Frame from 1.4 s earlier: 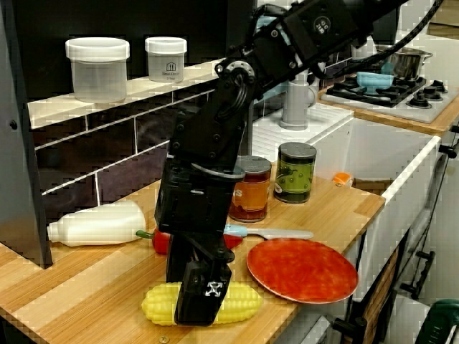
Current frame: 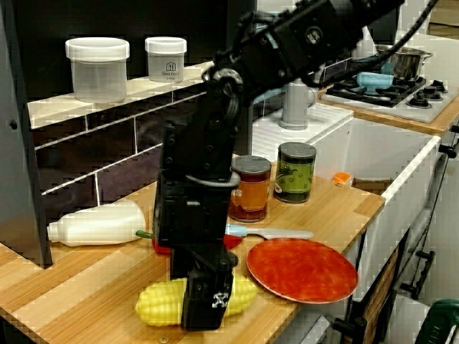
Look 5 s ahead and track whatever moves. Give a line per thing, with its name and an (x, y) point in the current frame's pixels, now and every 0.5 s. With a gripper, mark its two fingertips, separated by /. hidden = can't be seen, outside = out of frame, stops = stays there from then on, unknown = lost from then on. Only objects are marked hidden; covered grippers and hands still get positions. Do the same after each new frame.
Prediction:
yellow toy corn cob: (196, 300) (263, 213) (330, 126) (369, 113) (389, 151) (401, 181) (378, 184) (356, 187) (334, 190) (334, 193) (335, 196)
green labeled can: (295, 173) (295, 173) (295, 173) (295, 173) (295, 173) (294, 172) (291, 170) (287, 168) (284, 166) stops
black robot gripper: (200, 328)/(186, 294) (265, 237)/(254, 211) (330, 146)/(322, 128) (367, 132)/(361, 116) (385, 170)/(382, 151) (395, 200)/(394, 179) (371, 198)/(371, 178) (346, 195)/(348, 178) (322, 193)/(326, 177) (324, 178)/(327, 164) (326, 163)/(329, 150)

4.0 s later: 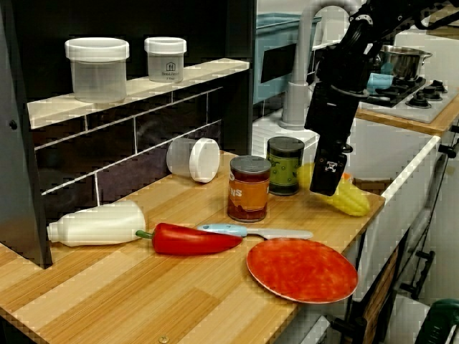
yellow toy corn cob: (334, 190) (334, 193) (335, 196) (335, 199) stops
black robot gripper: (322, 193)/(326, 177) (324, 178)/(327, 164) (326, 163)/(329, 150) (327, 148)/(330, 137) (316, 167)/(321, 154) (301, 195)/(309, 180) (286, 222)/(297, 205) (284, 231)/(296, 212) (279, 251)/(296, 232) (281, 255)/(298, 238) (299, 253)/(308, 243)

